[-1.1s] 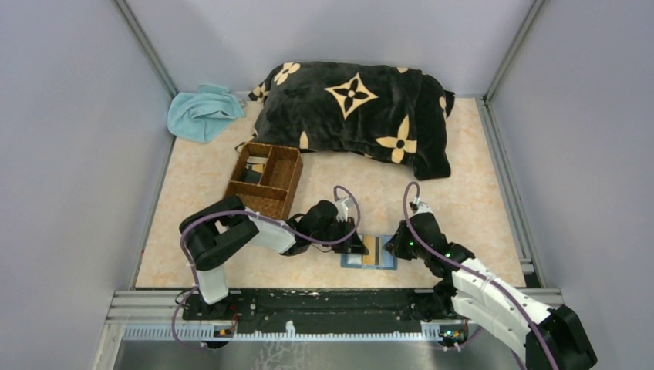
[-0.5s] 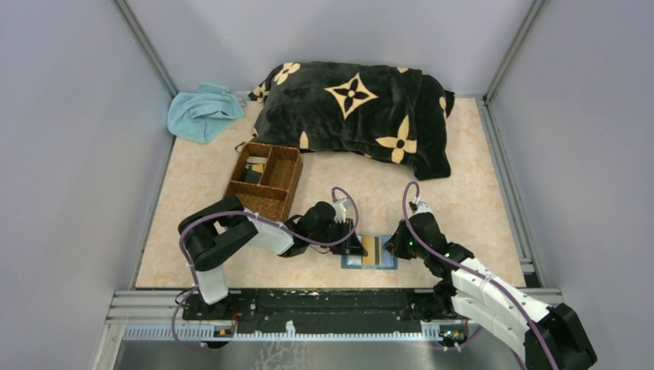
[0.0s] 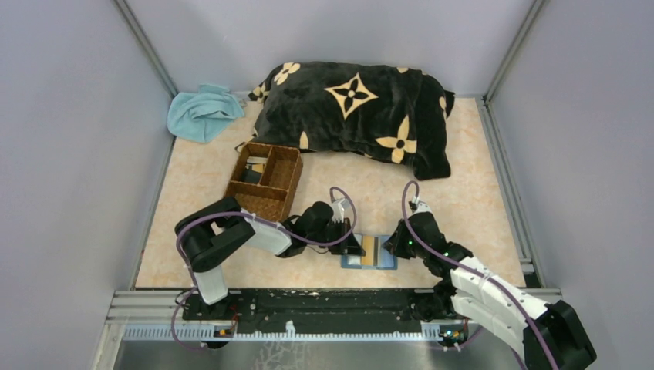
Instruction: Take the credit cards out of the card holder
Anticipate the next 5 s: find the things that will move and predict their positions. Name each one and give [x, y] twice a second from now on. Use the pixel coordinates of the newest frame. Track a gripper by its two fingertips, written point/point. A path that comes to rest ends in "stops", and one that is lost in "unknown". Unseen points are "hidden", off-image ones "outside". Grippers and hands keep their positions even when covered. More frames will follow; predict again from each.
gold credit card: [370, 250] [351, 238] [344, 224] [342, 220] [343, 222] [338, 202] [285, 183] [268, 203] [270, 193] [274, 189] [272, 173]
robot's left gripper: [364, 252]/[364, 252] [345, 241]/[345, 241] [333, 220]/[333, 220] [336, 226]/[336, 226] [337, 227]/[337, 227] [301, 208]/[315, 208] [260, 217]/[279, 213] [250, 223]/[270, 218] stops
robot's right gripper: [384, 245]/[384, 245] [383, 244]/[383, 244] [361, 227]/[371, 225] [348, 227]/[354, 224] [347, 224]/[347, 224] [342, 206]/[342, 206] [288, 184]/[288, 184] [265, 202]/[265, 202] [268, 191]/[268, 191] [273, 187]/[273, 187] [273, 169]/[273, 169]

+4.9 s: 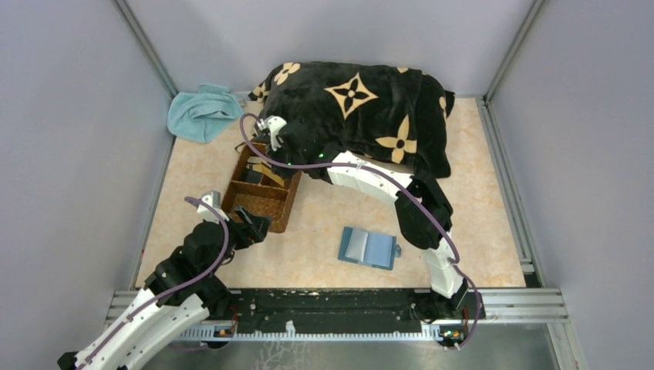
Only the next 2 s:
robot's right gripper: [272, 171]/[272, 171] [275, 169]/[275, 169] [273, 175]/[273, 175] [273, 195]/[273, 195] [273, 194]/[275, 189]

